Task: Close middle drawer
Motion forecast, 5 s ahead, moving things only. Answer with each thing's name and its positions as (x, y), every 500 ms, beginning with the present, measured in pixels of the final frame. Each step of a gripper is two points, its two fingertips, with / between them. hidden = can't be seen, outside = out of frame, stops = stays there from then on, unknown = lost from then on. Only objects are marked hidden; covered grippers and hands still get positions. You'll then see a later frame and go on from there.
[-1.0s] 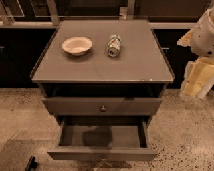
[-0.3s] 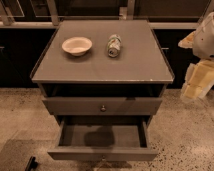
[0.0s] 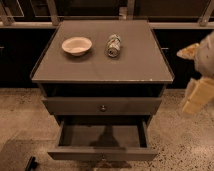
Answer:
gray drawer with metal knob: (103, 139) (103, 139) (103, 139) (103, 139) (103, 139) (103, 139) (103, 139) (103, 139) (102, 138) (103, 135) (102, 134)
robot gripper: (177, 54)/(182, 114) (174, 90)/(172, 144) (172, 130)/(158, 170) (164, 145)/(154, 170) (157, 151)/(150, 165) (154, 156)/(152, 161) (152, 158)/(151, 160) (149, 159)/(149, 161) (144, 157)/(144, 159) (144, 156)/(144, 158) (138, 151)/(138, 154)

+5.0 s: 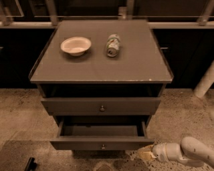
gray drawer with metal knob: (102, 134) (103, 131) (103, 130) (103, 129) (104, 127) stops
robot gripper: (138, 151)/(138, 154) (137, 140)/(137, 143) (137, 137)/(137, 139) (135, 135)/(135, 137) (133, 131)/(133, 133) (133, 127)/(133, 130) (132, 126)/(132, 128) (138, 130)/(137, 132) (143, 133)/(143, 136) (145, 133)/(142, 137) (148, 129)/(139, 141)

